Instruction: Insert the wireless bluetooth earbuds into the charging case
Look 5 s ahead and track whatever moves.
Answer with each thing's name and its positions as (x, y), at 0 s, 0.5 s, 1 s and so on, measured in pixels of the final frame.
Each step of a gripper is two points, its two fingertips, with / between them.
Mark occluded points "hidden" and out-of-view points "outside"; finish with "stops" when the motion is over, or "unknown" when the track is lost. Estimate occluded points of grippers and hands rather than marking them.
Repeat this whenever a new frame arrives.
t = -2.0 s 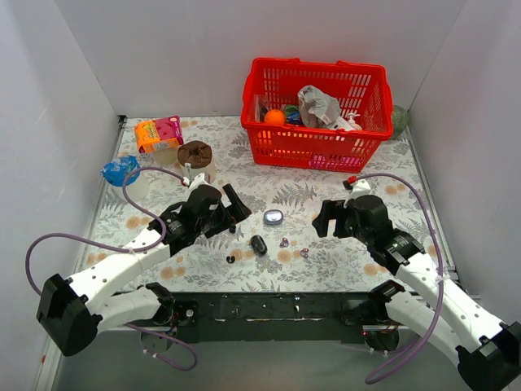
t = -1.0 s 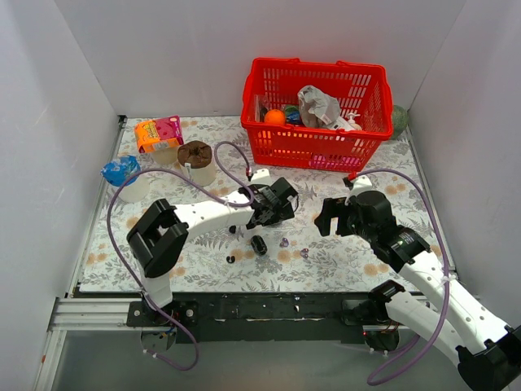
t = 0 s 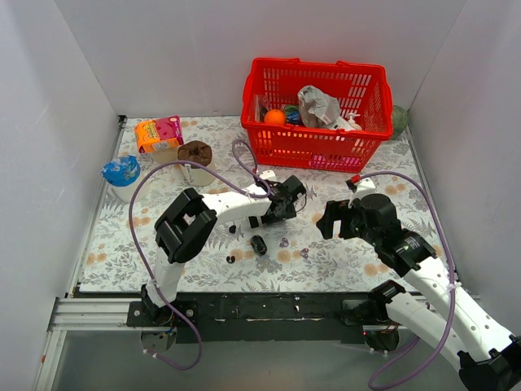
purple charging case: hidden (273, 218) (273, 218) (273, 218) hidden hidden hidden (265, 228) (269, 231) stops
robot's left gripper: (255, 223)/(282, 215) (255, 218)/(281, 211) (256, 222)/(282, 212) (258, 226)/(283, 215) (260, 227)/(282, 217) (262, 226)/(279, 219) (260, 230)/(280, 232) (258, 218)/(270, 237) (268, 221)/(276, 243) stops
robot's right gripper: (318, 222)/(342, 218) (318, 222)/(343, 218) (318, 223)/(343, 218) (318, 222)/(343, 218) (319, 222)/(343, 217) (319, 225)/(344, 220) (321, 220)/(345, 215) (302, 217)/(322, 209) (279, 224)/(297, 214) (270, 230)/(287, 222) (266, 234)/(281, 227)

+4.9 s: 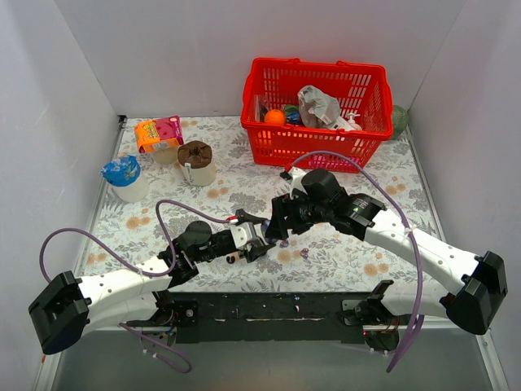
purple charging case: (269, 231) (267, 231) (268, 230) (269, 230) (269, 230) (269, 231) (269, 230) (269, 229) (280, 213) (289, 205) (285, 213)
robot's left gripper: (268, 222)/(275, 244) (266, 221)/(274, 243) (265, 221)/(273, 243) (264, 221)/(273, 243) (263, 222)/(272, 244) (263, 222)/(272, 244) (264, 221)/(272, 243) (264, 221)/(273, 242) (261, 210)/(278, 239) (263, 205)/(276, 227) (276, 215)/(281, 236)
robot's right gripper: (266, 234)/(282, 226) (267, 233)/(281, 227) (270, 230)/(285, 224) (273, 228)/(288, 222) (274, 223)/(286, 218) (271, 224)/(279, 220) (270, 225)/(279, 222) (274, 226)/(275, 225) (285, 207)/(285, 207) (302, 198)/(302, 198) (292, 204)/(292, 204)

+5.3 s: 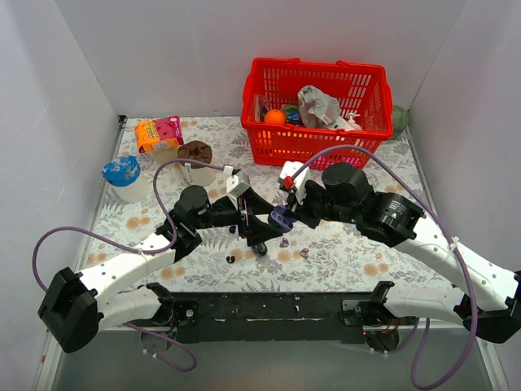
purple charging case: (282, 218) (281, 220) (279, 221) (279, 222) (278, 222) (271, 222) (257, 221) (240, 224) (227, 227) stops
robot's left gripper: (277, 211)/(282, 232) (280, 218)/(282, 231) (281, 215)/(284, 233) (280, 217)/(283, 235) (282, 226)/(283, 235) (279, 225)/(280, 234) (263, 224)/(265, 233) (239, 225)/(242, 235) (236, 227)/(239, 236) stops
robot's right gripper: (284, 210)/(284, 210) (282, 211)/(282, 211) (281, 214)/(281, 214) (279, 215)/(279, 215) (278, 215)/(278, 215) (273, 221)/(281, 204) (288, 212)/(312, 193) (304, 249)/(323, 241) (307, 245)/(307, 245) (293, 250)/(305, 247) (290, 239)/(301, 238)

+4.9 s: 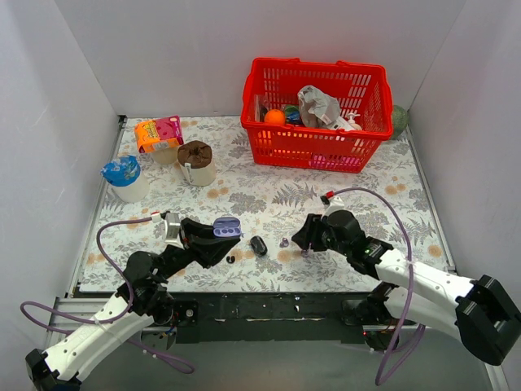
robot's right gripper: (292, 237)/(303, 237) (286, 244)/(296, 244) (286, 244)/(296, 244) (284, 243)/(292, 243) (284, 241)/(292, 242) (284, 242)/(291, 243) (281, 241)/(288, 243) (281, 241)/(287, 243) (281, 237)/(287, 239) (279, 236)/(286, 236) (285, 235)/(292, 235)

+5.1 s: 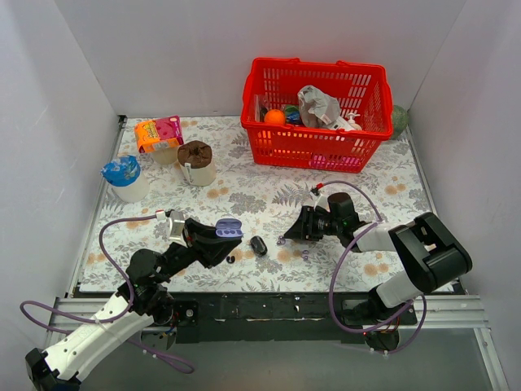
robot's right gripper: (285, 235)/(292, 236) (281, 236)/(287, 236) (279, 237)/(285, 237) (279, 238)/(285, 238) (279, 241)/(285, 241) (278, 244)/(283, 245) (275, 242)/(280, 243) (273, 239)/(278, 240) stops

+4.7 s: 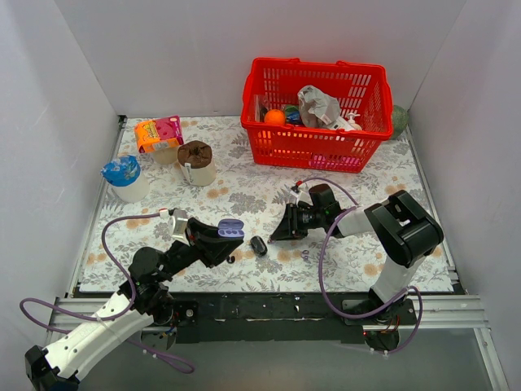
purple earbud: (271, 240) (271, 240) (271, 240) (270, 241) (268, 242) (267, 240) (265, 231) (264, 226) stops
robot's right gripper: (272, 236)/(276, 237) (272, 235)/(276, 236) (271, 237)/(276, 237) (271, 238)/(274, 238) (271, 241)/(273, 241) (270, 239)/(272, 239) (274, 228)/(278, 228) (270, 224)/(277, 223) (269, 218)/(276, 217) (263, 224)/(269, 222) (263, 228)/(269, 226)

